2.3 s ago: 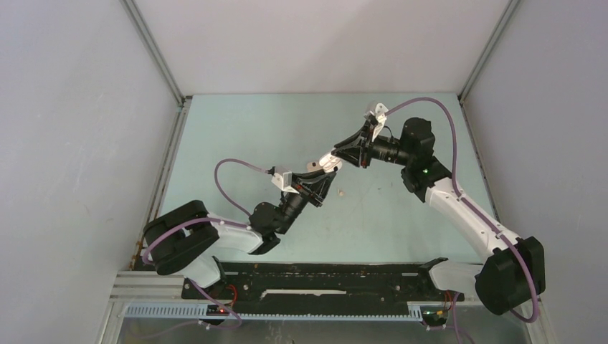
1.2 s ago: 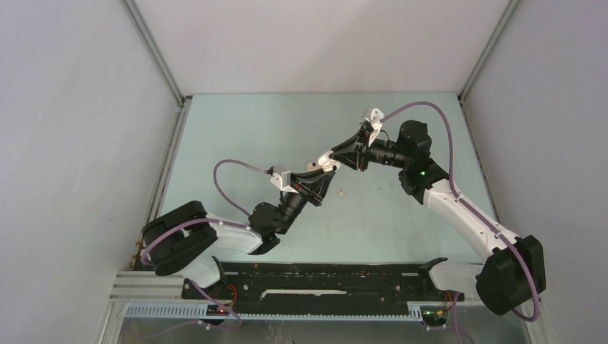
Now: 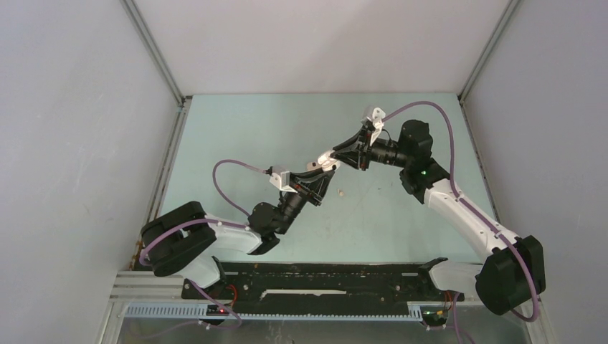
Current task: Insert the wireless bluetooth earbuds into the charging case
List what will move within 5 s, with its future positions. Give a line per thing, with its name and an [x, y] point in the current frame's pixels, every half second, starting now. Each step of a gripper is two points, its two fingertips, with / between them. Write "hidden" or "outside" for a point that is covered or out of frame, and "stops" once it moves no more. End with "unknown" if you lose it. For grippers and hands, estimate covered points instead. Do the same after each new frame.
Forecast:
white charging case: [328, 162] [328, 162] [328, 162] [328, 162] [328, 162] [329, 163] [330, 164] [324, 175] [308, 183] [292, 186] [295, 188]
white earbud: [331, 157] [331, 157] [331, 157] [331, 157] [331, 157] [332, 159] [335, 164] [329, 175] [314, 184] [299, 186] [302, 189]
robot's left gripper: [329, 168]/[332, 169] [328, 168]/[331, 170] [328, 168]/[331, 170] [328, 168]/[331, 170] [328, 168]/[331, 170] [329, 169]/[332, 171] [330, 171]/[334, 173] [329, 190]/[332, 193] [314, 197]/[316, 201] [292, 193]/[294, 197] [295, 195]/[298, 199]
robot's right gripper: [331, 153]/[332, 149] [331, 153]/[333, 149] [332, 152]/[333, 149] [332, 153]/[334, 149] [332, 153]/[334, 148] [331, 154]/[335, 148] [330, 158]/[335, 148] [351, 165]/[353, 156] [350, 181]/[350, 175] [320, 170]/[321, 168] [298, 167]/[304, 162]

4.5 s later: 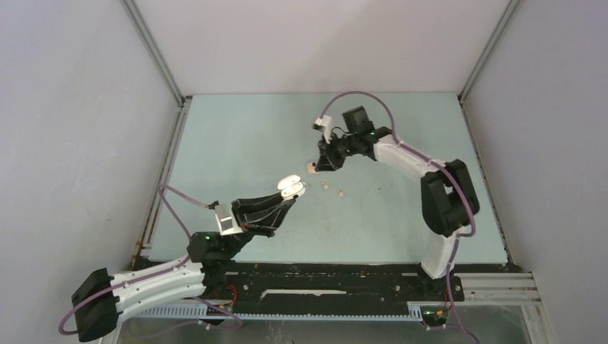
white charging case: [291, 186] [295, 188] [297, 189] [297, 189] [297, 189] [296, 188] [296, 188] [298, 189] [297, 187] [300, 180] [307, 171]
white earbud: [297, 186] [302, 189] [304, 190] [304, 190] [304, 190] [302, 189] [303, 189] [305, 190] [304, 188] [306, 180] [311, 171]
robot's left gripper: [292, 193]/[294, 197] [295, 195]/[298, 199] [297, 196]/[300, 200] [298, 197]/[300, 200] [298, 197]/[300, 200] [296, 196]/[298, 200] [296, 196]/[298, 200] [298, 197]/[300, 200] [297, 195]/[300, 198] [297, 189]/[300, 191] [307, 178]/[310, 180]
robot's right gripper: [316, 169]/[317, 167] [298, 167]/[303, 163] [299, 178]/[304, 175] [299, 182]/[304, 179] [301, 185]/[305, 182] [299, 188]/[302, 185] [298, 188]/[302, 185] [298, 188]/[301, 186] [310, 187]/[313, 186] [325, 154]/[328, 153] [320, 151]/[322, 148]

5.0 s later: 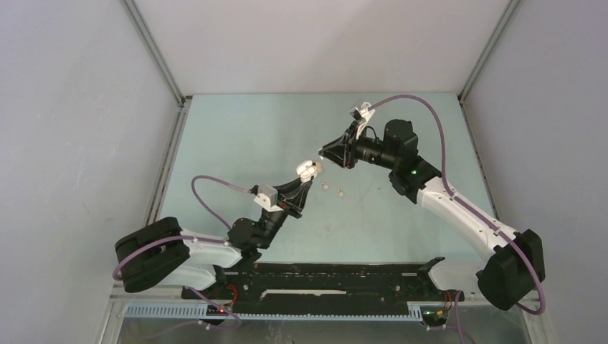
white earbud: [320, 156] [311, 159] [304, 161] stops
robot's right gripper: [319, 151]/[321, 148] [305, 159]/[307, 156] [303, 157]/[305, 154] [302, 157]/[304, 153] [302, 157]/[304, 153] [304, 155]/[306, 152] [302, 157]/[304, 154] [302, 157]/[304, 154] [302, 156]/[304, 153] stops

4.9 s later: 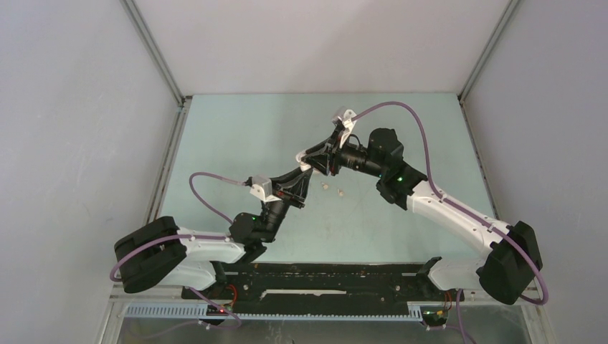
white charging case: [304, 162] [307, 162] [324, 175] [336, 191] [338, 193] [339, 195] [338, 197] [353, 192] [378, 170] [378, 181] [379, 188]
white earbud: hidden [312, 163] [329, 176] [341, 192] [342, 194] [344, 196] hidden hidden hidden hidden hidden
white earbud: [303, 161] [306, 165] [322, 178] [334, 194] [336, 197] [337, 199] hidden hidden hidden hidden hidden
robot's left gripper: [307, 167]/[310, 168] [309, 167]/[312, 169] [322, 182]/[325, 185] [333, 196]/[335, 199] [335, 198]/[337, 202] [335, 200]/[337, 203] [334, 198]/[336, 201] [348, 195]/[350, 198] [373, 173]/[376, 175] [375, 184]/[377, 184] [376, 191]/[379, 190]
robot's right gripper: [302, 157]/[306, 151] [307, 151]/[314, 141] [339, 163]/[340, 156] [346, 197]/[344, 185] [350, 204]/[346, 178] [343, 214]/[337, 189] [351, 207]/[349, 181] [362, 180]/[370, 159] [384, 154]/[403, 140] [392, 146]/[414, 137] [390, 148]/[412, 140]

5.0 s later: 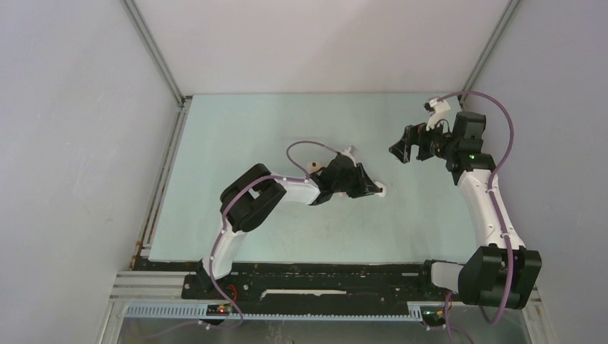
pink charging case: [314, 167] [314, 167] [314, 167] [314, 167] [314, 167] [314, 167] [314, 167] [314, 167] [314, 167] [311, 170] [303, 175]
robot's left gripper: [375, 192]/[379, 190] [353, 193]/[363, 191] [314, 132]/[335, 126] [275, 97]/[295, 83] [271, 102]/[289, 90] [267, 101]/[284, 90] [249, 149]/[273, 146] [248, 186]/[274, 183] [255, 188]/[278, 187] [266, 189]/[287, 189] [260, 187]/[280, 187]
robot's right gripper: [390, 148]/[412, 140] [389, 149]/[410, 141] [386, 151]/[405, 143] [341, 177]/[353, 162] [314, 167]/[325, 154] [307, 182]/[317, 170] [315, 202]/[324, 192] [313, 164]/[325, 149] [313, 169]/[318, 153] [315, 182]/[318, 166] [305, 193]/[307, 181]

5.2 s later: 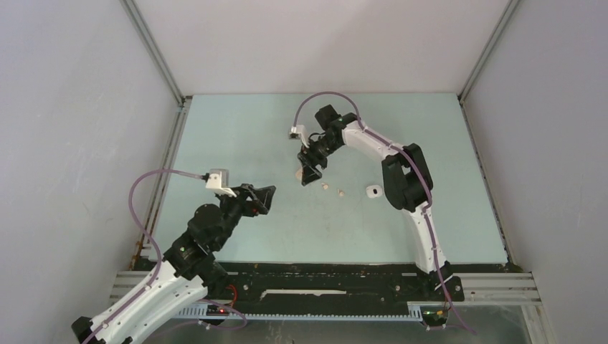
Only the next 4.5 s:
pink charging case: [303, 175] [303, 175] [304, 176] [303, 177] [307, 178] [324, 189] [333, 201] hidden hidden hidden
robot's left gripper: [254, 186]/[274, 186] [259, 191]/[278, 191] [261, 192]/[279, 192] [262, 190]/[280, 189] [263, 192]/[281, 192] [289, 192]/[304, 194] [316, 194]/[324, 198] [325, 194]/[329, 196] [329, 194]/[332, 195] [331, 195]/[332, 196]
robot's right gripper: [303, 184]/[306, 172] [311, 182]/[308, 163] [310, 188]/[305, 171] [307, 187]/[304, 170] [309, 185]/[309, 175] [325, 190]/[325, 177] [333, 203]/[334, 190] [331, 204]/[331, 190] [332, 203]/[332, 189] [332, 208]/[332, 184]

